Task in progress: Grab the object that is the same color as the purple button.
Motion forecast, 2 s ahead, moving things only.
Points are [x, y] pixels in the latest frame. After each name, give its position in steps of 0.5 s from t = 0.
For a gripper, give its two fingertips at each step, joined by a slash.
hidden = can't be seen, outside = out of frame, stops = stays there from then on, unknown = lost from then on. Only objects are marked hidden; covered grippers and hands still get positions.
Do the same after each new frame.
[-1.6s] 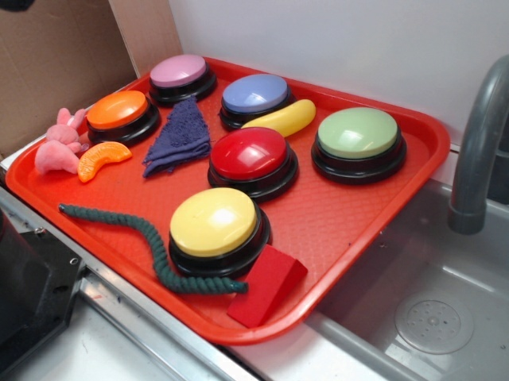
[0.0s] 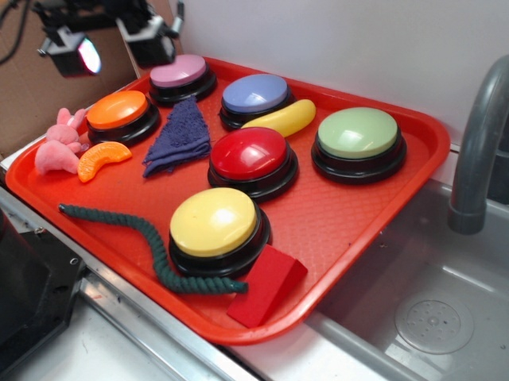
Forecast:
dark purple cloth: [180, 140] [180, 140] [178, 140] [172, 140] [165, 140]
robot's right gripper: [103, 76]/[163, 67] [136, 119]/[191, 112] [158, 142]/[210, 137] [174, 147]/[216, 140] [173, 149]/[200, 145]

